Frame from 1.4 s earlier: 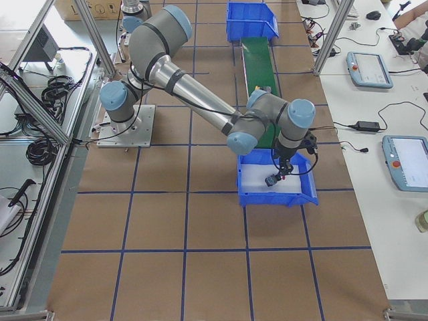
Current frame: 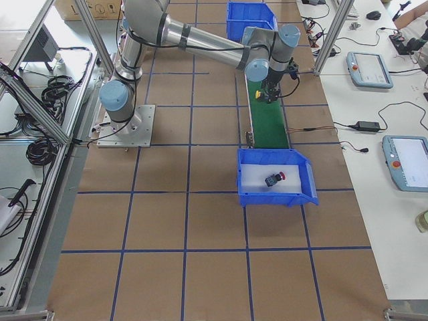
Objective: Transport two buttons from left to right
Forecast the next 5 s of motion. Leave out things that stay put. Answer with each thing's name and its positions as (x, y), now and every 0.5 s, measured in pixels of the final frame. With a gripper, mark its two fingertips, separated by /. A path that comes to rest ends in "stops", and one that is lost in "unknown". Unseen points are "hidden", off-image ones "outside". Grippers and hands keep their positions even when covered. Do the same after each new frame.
yellow-capped push button: (263, 95) (264, 97) (264, 99) (265, 108) (267, 124) (269, 140) (274, 161) (279, 178) (282, 183) (285, 189) (286, 189)
robot's right gripper: (263, 88)/(269, 102) (268, 89)/(272, 102) (270, 92)/(272, 105) (272, 98)/(273, 104) (278, 104)/(280, 110) (278, 132)/(281, 139) (276, 160)/(280, 169) (288, 173)/(292, 181) (288, 173)/(292, 181) (289, 171)/(294, 182) (289, 136)/(297, 153)

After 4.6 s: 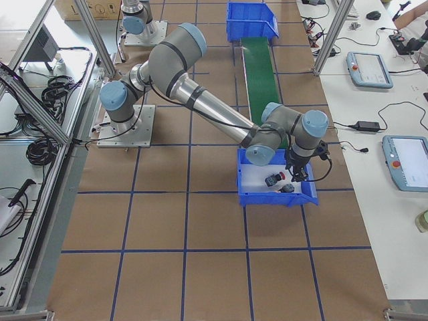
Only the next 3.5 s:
robot's right gripper: (289, 170)/(295, 181) (288, 131)/(297, 147) (276, 85)/(283, 101) (261, 60)/(267, 74) (245, 53)/(249, 67) (235, 52)/(238, 65) (237, 49)/(239, 63) (241, 43)/(244, 56)

